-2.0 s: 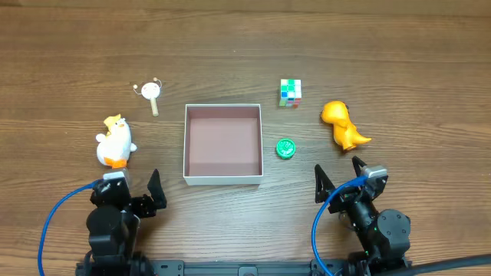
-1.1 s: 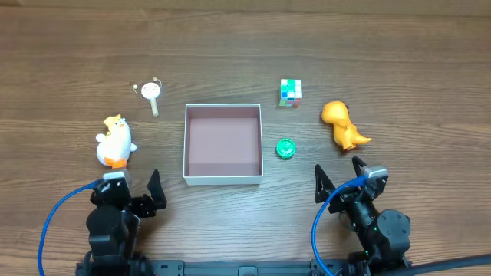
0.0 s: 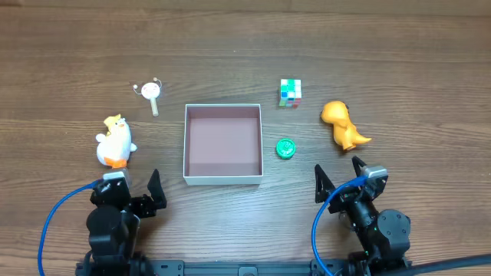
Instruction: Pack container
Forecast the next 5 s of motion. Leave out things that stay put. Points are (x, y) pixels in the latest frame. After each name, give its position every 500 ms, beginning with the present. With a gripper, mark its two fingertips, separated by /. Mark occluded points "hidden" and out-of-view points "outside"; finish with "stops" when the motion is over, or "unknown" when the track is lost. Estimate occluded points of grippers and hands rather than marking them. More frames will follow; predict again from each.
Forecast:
right gripper: (317, 165)/(354, 156) (317, 165)/(354, 156) (334, 149)/(377, 143) (336, 98)/(386, 98) (318, 98)/(364, 98) (301, 97)/(341, 97) (295, 84)/(337, 84) (287, 85)/(327, 85) (280, 89)/(319, 89) (276, 92)/(314, 92) (274, 94)/(311, 94)

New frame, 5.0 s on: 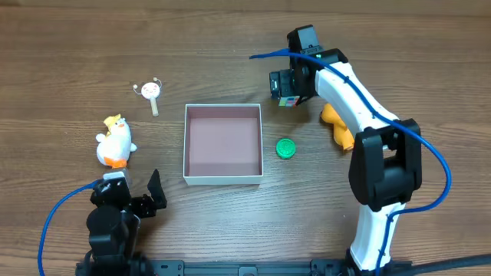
multicolored puzzle cube: (290, 93) (290, 93) (290, 93) (290, 93) (291, 93) (292, 93) (291, 92) (271, 102) (246, 124) stops
right gripper: (274, 94)/(311, 94) (274, 95)/(311, 95) (273, 98)/(310, 98) (274, 97)/(308, 97) (278, 94)/(306, 94) (281, 91)/(304, 91) (279, 89)/(302, 89) (258, 96)/(284, 96) (232, 117)/(259, 117) stops

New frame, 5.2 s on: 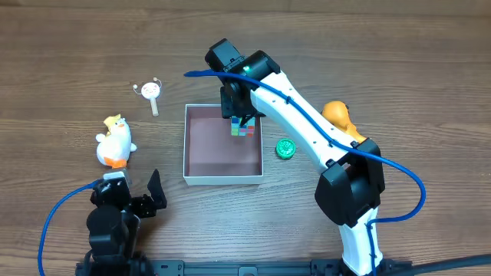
multicolored puzzle cube: (243, 123) (243, 125) (243, 127) (242, 128) (241, 128) (241, 128) (242, 129) (247, 131) (252, 132) stops
right gripper: (230, 119)/(255, 119) (231, 122)/(255, 122) (231, 124)/(255, 124) (224, 122)/(257, 122) (217, 122)/(256, 122) (213, 125)/(252, 125) (216, 129)/(252, 128) (218, 127)/(254, 125) (219, 121)/(255, 120) (230, 129)/(258, 126) (234, 143)/(263, 138)

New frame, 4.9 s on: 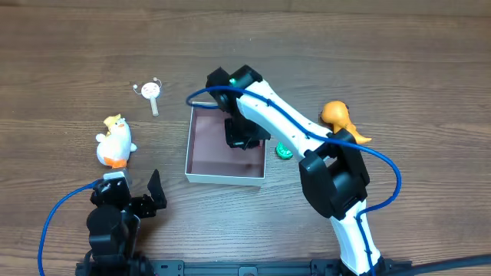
multicolored puzzle cube: (252, 132) (252, 129) hidden hidden hidden (251, 121) stops
right gripper: (233, 143)/(263, 139) (235, 140)/(263, 136) (235, 137)/(262, 133) (236, 135)/(262, 132) (235, 132)/(262, 128) (244, 116)/(277, 112) (296, 85)/(348, 82) (306, 101)/(354, 95) (317, 117)/(359, 108) (322, 122)/(362, 114) (307, 87)/(351, 90)

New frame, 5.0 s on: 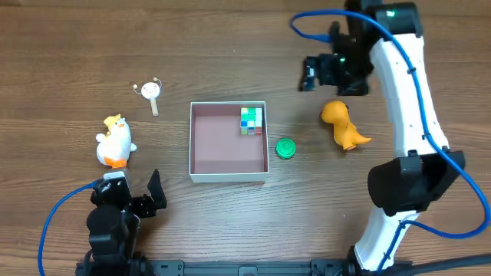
right gripper: (307, 87)/(351, 90) (306, 90)/(330, 118) (303, 116)/(327, 148) (302, 131)/(324, 163) (297, 127)/(318, 159) (296, 117)/(326, 135) (307, 108)/(348, 107) (331, 119)/(371, 111) (325, 128)/(363, 118) stops

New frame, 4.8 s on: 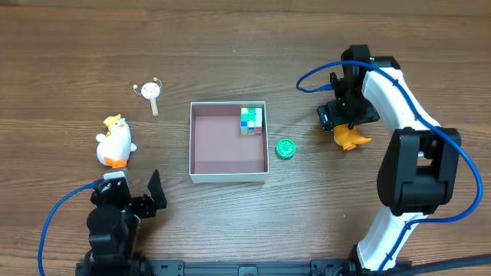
orange toy dinosaur: (344, 126) (344, 126) (347, 115) (321, 76) (222, 107) (222, 123) (213, 131) (205, 137) stops
right gripper: (326, 128)/(363, 118) (329, 129)/(358, 121) (336, 116)/(358, 109) (316, 78)/(336, 75) (215, 110)/(236, 107) (214, 126)/(232, 123) (204, 134)/(222, 131) (196, 141)/(214, 138) (196, 143)/(216, 140) (193, 144)/(219, 141) (193, 143)/(221, 140)

